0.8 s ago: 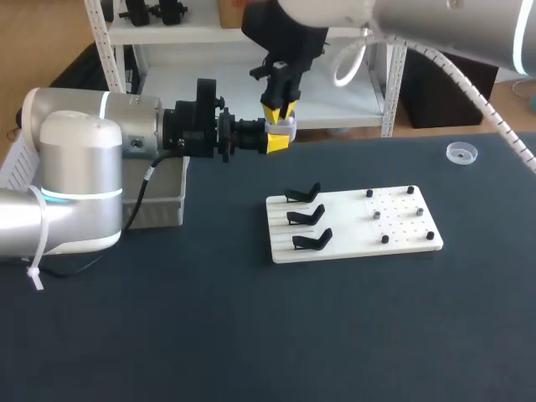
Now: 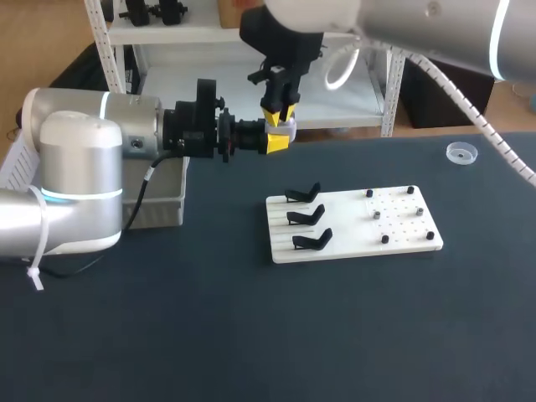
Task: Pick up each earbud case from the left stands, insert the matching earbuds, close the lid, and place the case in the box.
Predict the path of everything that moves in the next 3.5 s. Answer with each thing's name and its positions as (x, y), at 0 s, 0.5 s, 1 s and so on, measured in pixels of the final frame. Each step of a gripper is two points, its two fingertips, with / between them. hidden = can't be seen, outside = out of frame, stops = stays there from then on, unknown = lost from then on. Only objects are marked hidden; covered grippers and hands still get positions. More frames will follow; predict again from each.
lavender earbud case: (281, 130) (281, 129) (281, 129) (281, 128) (281, 128) (237, 129) (193, 129) (150, 130)
small earbud: (281, 122) (281, 122) (280, 121) (280, 121) (279, 121) (235, 121) (191, 122) (147, 123)
robot's left gripper: (286, 133)/(288, 140) (287, 133)/(288, 140) (287, 133)/(288, 140) (287, 133)/(288, 140) (287, 133)/(288, 140) (286, 133)/(288, 140) (229, 109)/(230, 116) (152, 131)/(155, 138)
robot's right gripper: (275, 123)/(281, 120) (271, 124)/(283, 118) (272, 119)/(284, 113) (276, 86)/(290, 82) (282, 111)/(295, 107) (289, 101)/(304, 99) (309, 105)/(351, 107) (309, 106)/(352, 108)

